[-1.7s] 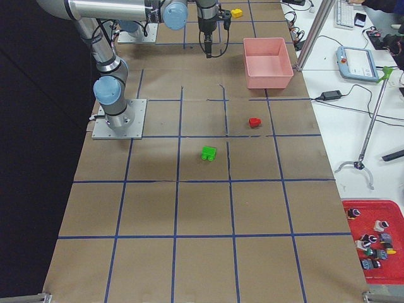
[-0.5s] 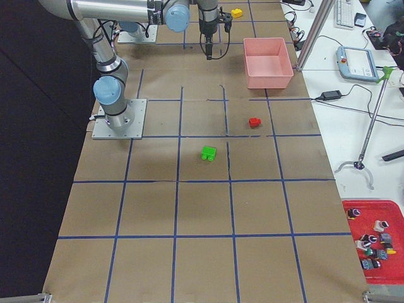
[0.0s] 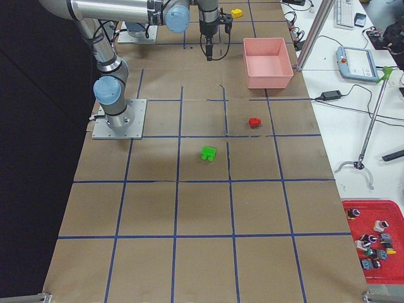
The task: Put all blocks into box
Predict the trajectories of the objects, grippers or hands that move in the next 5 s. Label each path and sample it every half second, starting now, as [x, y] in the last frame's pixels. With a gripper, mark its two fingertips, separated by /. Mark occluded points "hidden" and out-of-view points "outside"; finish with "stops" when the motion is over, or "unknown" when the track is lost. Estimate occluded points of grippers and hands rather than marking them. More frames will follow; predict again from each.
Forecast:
left gripper (near arm): [210, 61]/[210, 57] [213, 72]/[214, 68] [217, 85]/[217, 81] [219, 102]/[220, 98] [222, 120]/[223, 115] [219, 136]/[221, 131] [212, 152]/[214, 146] [208, 160]/[210, 154] [206, 162]/[209, 154] stops

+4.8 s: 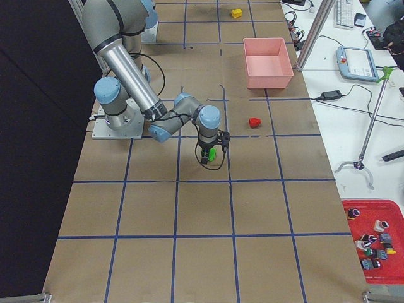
green block: [208, 153] [209, 154] [209, 154] [212, 152] [224, 146] [235, 139] [260, 104] [276, 73] [279, 54] [272, 57] [274, 68]
blue block: hidden hidden hidden [258, 16] [261, 35] [263, 54] hidden hidden [263, 56] hidden [263, 56]
left gripper (near arm): [204, 164]/[209, 155] [204, 163]/[209, 155] [203, 163]/[209, 155] [206, 161]/[212, 153] [218, 155]/[223, 147] [230, 148]/[234, 141] [257, 115]/[261, 109] [274, 83]/[278, 79] [279, 62]/[284, 58] [278, 60]/[284, 56] [279, 59]/[285, 54]
right gripper (far arm): outside outside outside [264, 15]/[261, 10] [268, 26]/[264, 20] [272, 38]/[267, 31] outside outside outside outside [243, 5]/[239, 2]

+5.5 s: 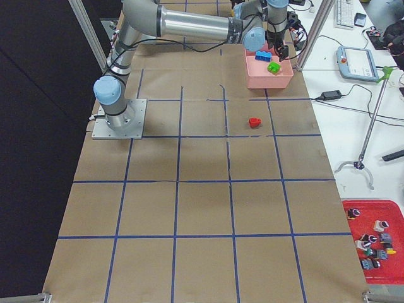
red block: [254, 122] [254, 122] [254, 122] [254, 122] [254, 122] [254, 122] [254, 122] [255, 122] [255, 121] [261, 109] [275, 81]
yellow block: [237, 13] [237, 13] [237, 13] hidden hidden hidden [268, 40] [266, 48] [263, 58] [262, 63] [262, 63]
left gripper (near arm): [281, 61]/[287, 56] [272, 92]/[277, 88] [264, 117]/[268, 113] [258, 124]/[263, 120] [254, 129]/[259, 125] [254, 129]/[259, 125] [254, 128]/[259, 124] [253, 128]/[258, 124] [252, 128]/[257, 124] [258, 116]/[263, 111] [272, 88]/[277, 83]
right gripper (far arm): [239, 9]/[234, 6] [239, 12]/[234, 8] [239, 14]/[234, 10] outside outside outside [268, 42]/[266, 35] [269, 34]/[266, 27] [269, 24]/[265, 16] [269, 19]/[265, 11] outside

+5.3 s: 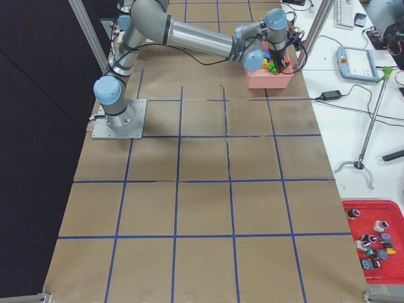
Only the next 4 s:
red block: [283, 64] [274, 41] [271, 46] [268, 53] [265, 59] stops
left gripper (near arm): [281, 71]/[285, 67] [269, 48]/[274, 44] [264, 47]/[268, 43] [259, 47]/[262, 42] [254, 46]/[257, 41] [228, 49]/[229, 44] [200, 51]/[200, 47] [199, 50]/[198, 46] [202, 49]/[202, 44]

